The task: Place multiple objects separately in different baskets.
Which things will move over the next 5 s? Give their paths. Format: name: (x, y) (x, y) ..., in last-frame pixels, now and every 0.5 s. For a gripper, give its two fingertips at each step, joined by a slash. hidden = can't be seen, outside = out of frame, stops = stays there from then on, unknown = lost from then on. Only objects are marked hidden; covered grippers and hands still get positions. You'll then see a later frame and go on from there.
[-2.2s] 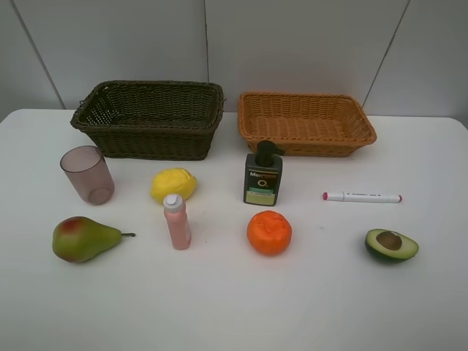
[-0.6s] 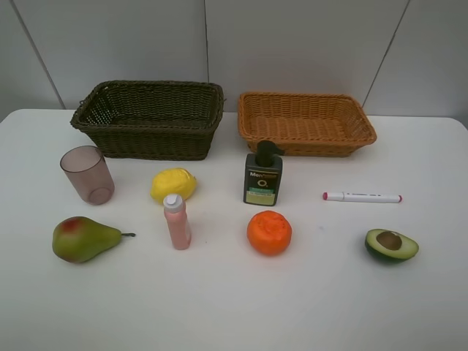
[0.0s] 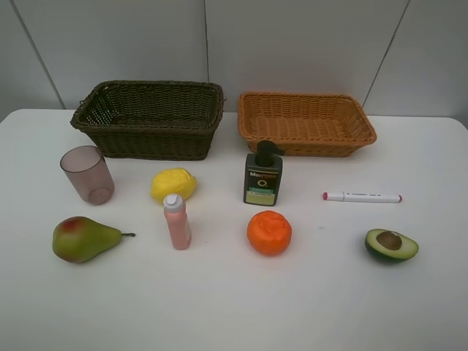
avocado half: (391, 246) (391, 246) (391, 246) (391, 246) (391, 246) (391, 246) (397, 248) (410, 254) (416, 251) (414, 250) (415, 255)
robot gripper: outside outside outside outside outside (409, 247)/(420, 227) (392, 261)/(402, 240) (378, 268)/(387, 247) (382, 273)/(393, 251) (391, 276)/(401, 254) (398, 270)/(405, 252)

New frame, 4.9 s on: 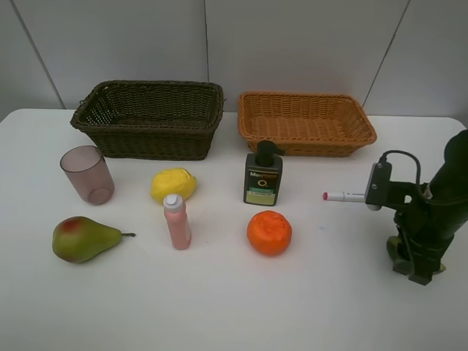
avocado half: (415, 255) (414, 255) (409, 207) (388, 114) (355, 90) (335, 106) (331, 112) (329, 112) (324, 116) (320, 120) (319, 120)
robot gripper: (398, 270)/(405, 252) (397, 269)/(405, 251) (391, 221)/(399, 204) (369, 127)/(379, 112) (339, 105)/(347, 90) (321, 122)/(329, 108) (316, 129)/(325, 114) (315, 123)/(325, 113) (313, 116)/(326, 116) (314, 113)/(329, 122) (332, 150)/(350, 153)

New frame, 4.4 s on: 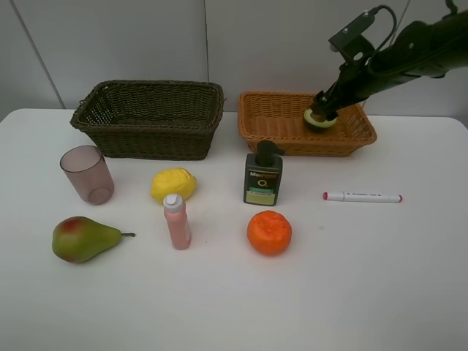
white marker with pink ends: (363, 197) (363, 197) (363, 197) (363, 197) (363, 197) (363, 197) (363, 197) (363, 197) (363, 199) (363, 201) (361, 211)
robot gripper: (312, 109)/(327, 118) (330, 145)/(347, 150) (349, 181)/(368, 181) (354, 201)/(374, 196) (352, 211)/(370, 200) (350, 218)/(367, 204) (349, 219)/(367, 205) (347, 224)/(365, 209) (345, 227)/(364, 211) (344, 227)/(363, 211) (353, 220)/(361, 211)

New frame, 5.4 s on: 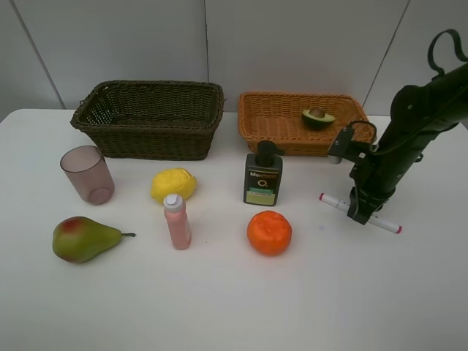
white marker with pink ends: (361, 213) (365, 218) (382, 176) (339, 92) (277, 33) (196, 33) (173, 66) (174, 77) (176, 88) (172, 99) (162, 122)
robot gripper: (355, 219)/(361, 211) (360, 224)/(365, 216) (376, 182)/(383, 175) (333, 99)/(340, 92) (271, 42)/(279, 34) (183, 43)/(195, 36) (158, 81)/(172, 73) (160, 92)/(174, 84) (162, 102)/(175, 94) (161, 102)/(175, 100) (159, 98)/(174, 112)

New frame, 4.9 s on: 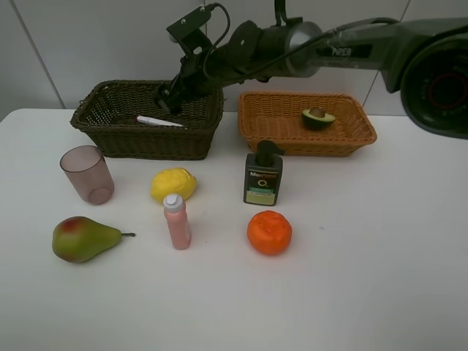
black pump bottle with green label: (263, 176) (263, 176) (263, 176) (263, 176) (263, 176) (263, 176) (263, 176) (263, 176) (265, 176) (266, 175) (259, 147)
robot gripper: (159, 98)/(174, 112) (160, 97)/(176, 111) (157, 91)/(181, 91) (225, 134)/(245, 116) (240, 141)/(259, 122) (257, 181)/(272, 160) (260, 201)/(274, 178) (259, 199)/(273, 180) (262, 188)/(269, 176) (262, 186)/(270, 174) (253, 157)/(262, 146)

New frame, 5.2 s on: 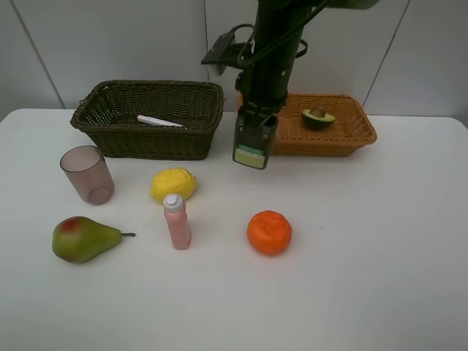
black pump bottle with green label: (256, 137) (214, 95) (184, 75) (186, 92) (186, 96) (190, 115) stops
robot gripper: (250, 147)/(260, 136) (206, 102)/(218, 94) (176, 82)/(189, 77) (177, 100)/(189, 94) (177, 104)/(189, 98) (168, 109)/(196, 109) (167, 111)/(196, 112) (178, 112)/(203, 102) (205, 134)/(228, 114) (234, 173)/(254, 150) (250, 212)/(270, 191)

